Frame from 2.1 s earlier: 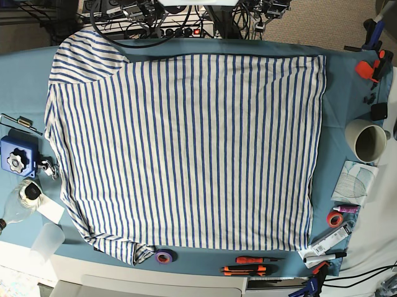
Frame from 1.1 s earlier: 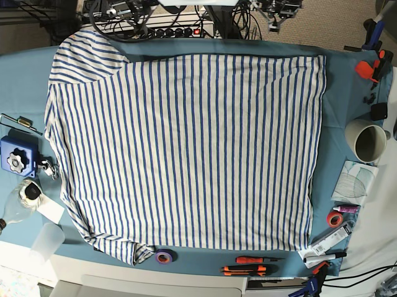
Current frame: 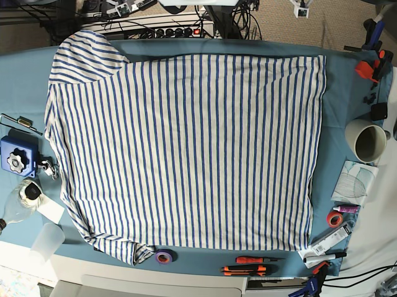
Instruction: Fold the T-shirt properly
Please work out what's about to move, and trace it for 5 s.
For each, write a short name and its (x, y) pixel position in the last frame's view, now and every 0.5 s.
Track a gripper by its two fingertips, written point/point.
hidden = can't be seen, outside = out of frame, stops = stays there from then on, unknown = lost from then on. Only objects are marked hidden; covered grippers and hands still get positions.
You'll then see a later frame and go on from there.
robot's left gripper: outside (294, 11)/(293, 10) (318, 34)/(317, 34) (318, 38)/(317, 38) (323, 39)/(312, 38) (326, 62)/(312, 59) (329, 74)/(311, 71) stops
robot's right gripper: outside outside (118, 27)/(117, 28) (100, 35)/(98, 35) (97, 50)/(86, 54) (73, 67)/(62, 68) outside (47, 87)/(36, 87) (56, 66)/(50, 65) (44, 58)/(39, 55) (58, 59)/(52, 57)

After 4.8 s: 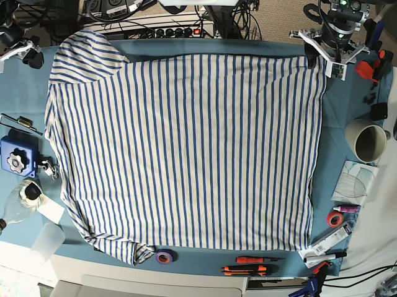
blue and white striped T-shirt: (182, 149) (182, 149) (182, 149) (182, 149) (182, 149) (182, 149) (181, 150) (181, 151) (182, 156) (181, 165) (180, 174)
robot's left gripper: (328, 73)/(311, 70) (328, 73)/(311, 70) (329, 74)/(310, 71) (335, 79)/(315, 78) (321, 78)/(312, 79) (306, 75)/(305, 75) (315, 80)/(314, 79) (334, 84)/(333, 84) (339, 102)/(338, 102) (342, 117)/(340, 116) (326, 137)/(325, 137)
robot's right gripper: (44, 60)/(38, 58) (60, 59)/(53, 57) (72, 59)/(64, 56) (71, 58)/(64, 56) (71, 59)/(64, 56) (66, 60)/(65, 60) (51, 70)/(51, 70) (35, 70)/(35, 70) (43, 79)/(43, 79) (39, 102)/(38, 102) (41, 113)/(41, 113)

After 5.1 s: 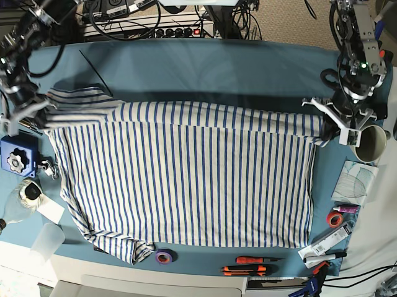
blue and white striped T-shirt: (180, 176) (180, 182) (180, 186) stops
beige mug: (366, 140) (366, 140) (366, 140) (366, 140) (366, 140) (366, 140) (366, 140) (366, 140) (366, 140) (362, 144) (355, 148)
robot's left gripper: (326, 141)/(325, 141) (312, 160)/(311, 160) (319, 182)/(318, 181) (315, 180)/(314, 180) (313, 182)/(312, 182) (313, 180)/(311, 180) (312, 183)/(306, 182) (316, 193)/(303, 190) (322, 166)/(309, 165) (321, 157)/(308, 156) (306, 149)/(294, 148)
robot's right gripper: (46, 120)/(46, 120) (47, 148)/(46, 148) (51, 164)/(50, 164) (52, 168)/(51, 167) (57, 172)/(56, 172) (55, 177)/(54, 177) (53, 176)/(48, 174) (43, 182)/(35, 178) (37, 179)/(29, 175) (40, 174)/(31, 170) (32, 166)/(26, 161)

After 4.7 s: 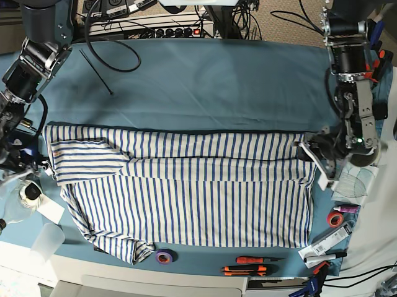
beige mug: (360, 146) (352, 149) (343, 152) (341, 152) stops
robot's left gripper: (312, 157)/(300, 156) (303, 140)/(290, 138) (308, 146)/(297, 145) (310, 151)/(299, 149) (311, 151)/(305, 149) (312, 148)/(308, 148) (310, 144)/(306, 144) (309, 136)/(305, 135) (313, 136)/(308, 135) (318, 135)/(313, 134) (318, 135)/(312, 134)
robot's right gripper: (37, 170)/(29, 166) (21, 164)/(15, 159) (18, 161)/(12, 156) (20, 161)/(14, 156) (22, 159)/(15, 154) (19, 152)/(12, 148) (23, 153)/(17, 148) (30, 136)/(22, 132) (41, 141)/(33, 137) (32, 150)/(24, 144) (25, 154)/(17, 148)

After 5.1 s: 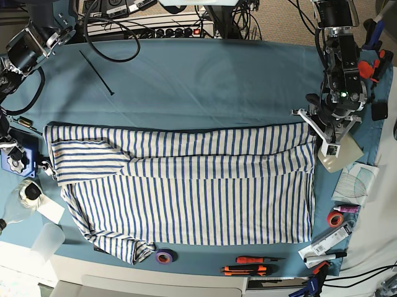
robot's left gripper: (318, 135)/(313, 134) (315, 132)/(310, 131) (320, 134)/(315, 134) (318, 131)/(313, 131) (317, 137)/(313, 137) (307, 135)/(303, 135) (303, 135)/(298, 135) (302, 138)/(298, 137) (307, 156)/(302, 156) stops
robot's right gripper: (25, 154)/(17, 148) (28, 157)/(19, 151) (35, 162)/(25, 156) (34, 160)/(24, 155) (37, 158)/(27, 153) (48, 162)/(38, 159) (46, 163)/(36, 159) (48, 158)/(38, 155) (30, 143)/(23, 136) (51, 141)/(42, 135) (66, 137)/(58, 131)

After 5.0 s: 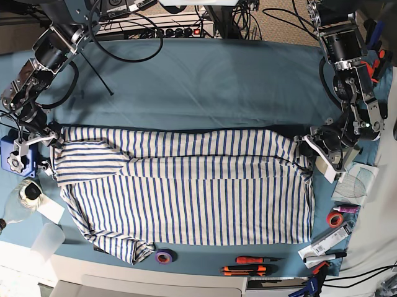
blue and white striped T-shirt: (180, 188) (179, 187) (179, 186) (179, 180) (182, 163) (183, 144) (183, 135) stops
robot's left gripper: (307, 155)/(302, 155) (309, 150)/(308, 150) (316, 149)/(315, 149) (323, 130)/(322, 130) (324, 110)/(323, 109) (344, 96)/(343, 96) (342, 90)/(340, 89) (349, 94)/(341, 92) (350, 148)/(341, 145) (302, 181)/(293, 177) (302, 200)/(301, 199)
robot's right gripper: (66, 137)/(58, 131) (58, 131)/(57, 130) (40, 141)/(39, 140) (42, 125)/(41, 125) (48, 101)/(47, 101) (37, 84)/(36, 83) (39, 76)/(37, 75) (47, 87)/(40, 86) (41, 116)/(35, 114) (38, 122)/(32, 121) (36, 125)/(29, 123)

